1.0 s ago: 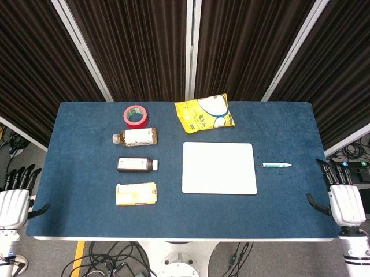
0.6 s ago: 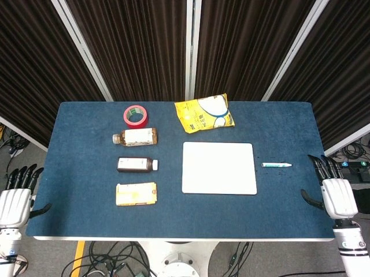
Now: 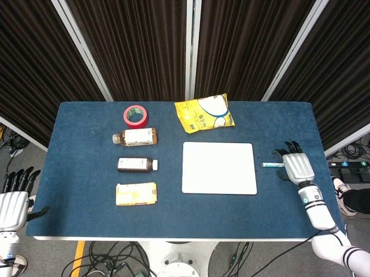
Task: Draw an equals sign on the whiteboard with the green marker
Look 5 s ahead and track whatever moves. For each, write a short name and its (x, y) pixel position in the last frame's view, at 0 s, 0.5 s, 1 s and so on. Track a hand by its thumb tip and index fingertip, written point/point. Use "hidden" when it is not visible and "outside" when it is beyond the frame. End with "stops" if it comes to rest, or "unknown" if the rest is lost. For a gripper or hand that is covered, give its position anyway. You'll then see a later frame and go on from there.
green and white marker: (276, 165) (276, 165) (276, 164) (276, 164) (275, 164) (258, 160) (221, 155) (209, 156) (205, 156) (214, 157) (209, 160)
right robot hand: (277, 171)/(273, 153) (268, 168)/(265, 157) (268, 166)/(265, 158) (268, 166)/(266, 159) (267, 165)/(265, 158) (253, 161)/(252, 154) (221, 153)/(221, 147) (209, 153)/(209, 148) (205, 153)/(206, 148) (215, 154)/(215, 149) (209, 157)/(209, 152)

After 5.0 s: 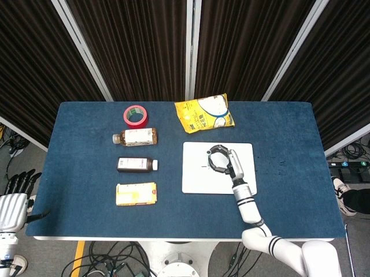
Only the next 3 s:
green and white marker: (209, 160) (201, 162) (220, 159) (248, 156) (276, 160) (276, 159) (269, 157)
right robot hand: (209, 157)/(209, 152) (202, 158)/(201, 153) (220, 156)/(221, 151) (243, 157)/(243, 151) (268, 162)/(264, 155) (267, 162)/(261, 155) (269, 161)/(260, 147)

